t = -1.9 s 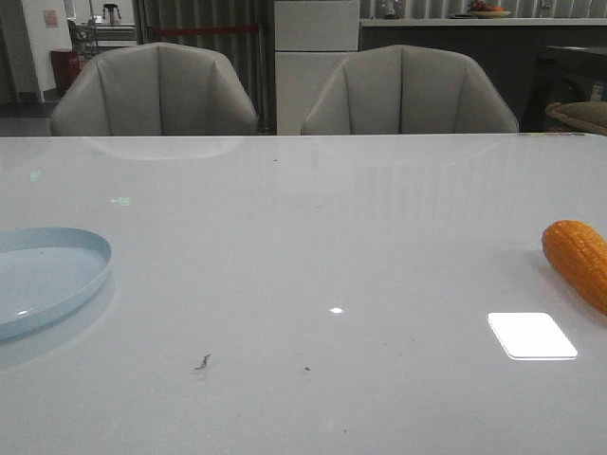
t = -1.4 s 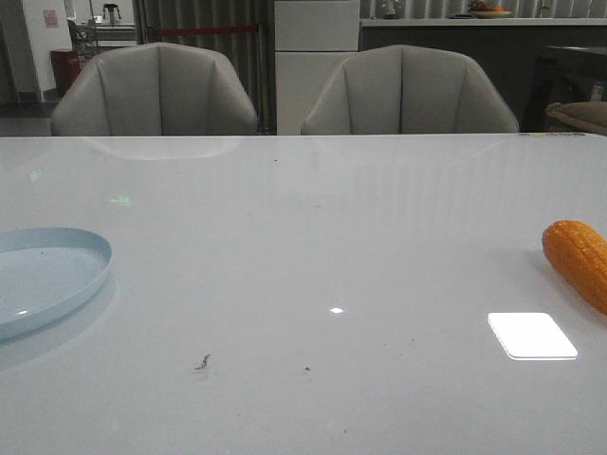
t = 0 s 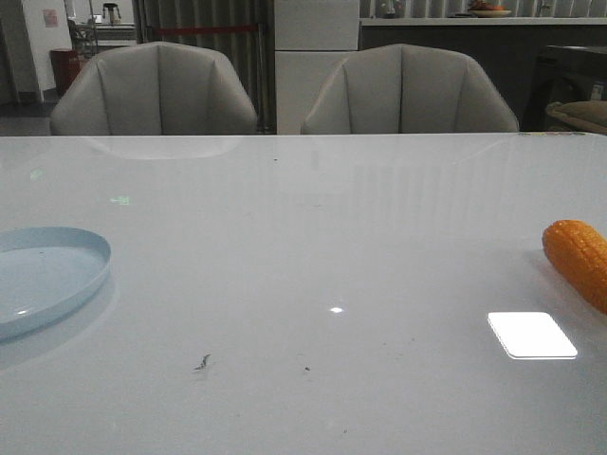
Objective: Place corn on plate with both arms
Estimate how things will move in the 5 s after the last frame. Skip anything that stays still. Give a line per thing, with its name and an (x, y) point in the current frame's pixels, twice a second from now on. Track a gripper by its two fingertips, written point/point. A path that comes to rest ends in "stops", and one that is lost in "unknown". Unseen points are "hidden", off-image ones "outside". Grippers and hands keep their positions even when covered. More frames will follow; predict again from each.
light blue plate: (28, 282) (28, 282) (28, 282) (28, 282) (30, 281) (51, 213) (163, 135) (284, 225) (313, 278) (315, 283) (315, 283)
robot's left gripper: outside outside outside outside outside outside (81, 113)/(93, 109) (215, 244)/(227, 241) (222, 276)/(244, 274) (226, 154)/(254, 151) outside

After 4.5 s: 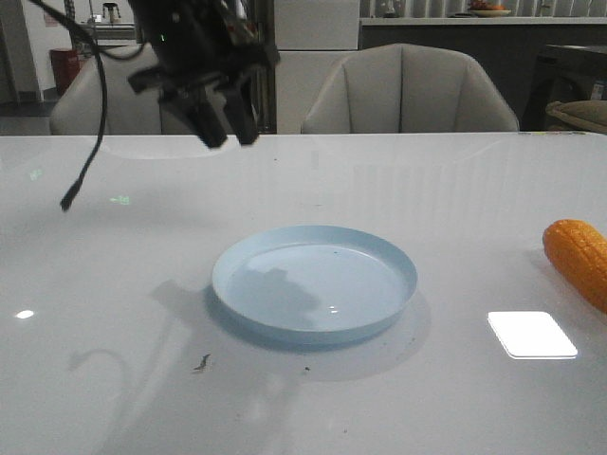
orange corn cob: (587, 265) (587, 265) (587, 265) (587, 265) (587, 265) (586, 262) (580, 243) (501, 211) (370, 170) (331, 232) (330, 264)
robot's left gripper: (227, 157)/(255, 154) outside outside outside stops
robot's right gripper: outside outside outside outside (563, 166)/outside (548, 260)/outside (554, 279)/(602, 280) (457, 157)/(498, 155) (313, 159)/(354, 153) (293, 275)/(333, 262) (289, 285)/(335, 270)

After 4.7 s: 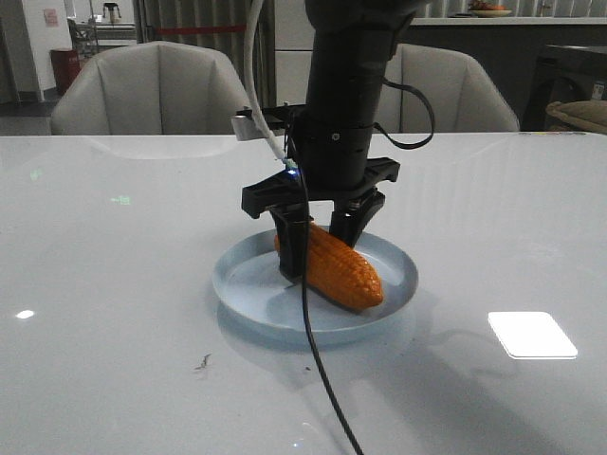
robot's right gripper: (293, 284)/(333, 271) (288, 286)/(335, 271) (288, 287)/(336, 273) (296, 224)/(341, 207) outside outside outside outside stops

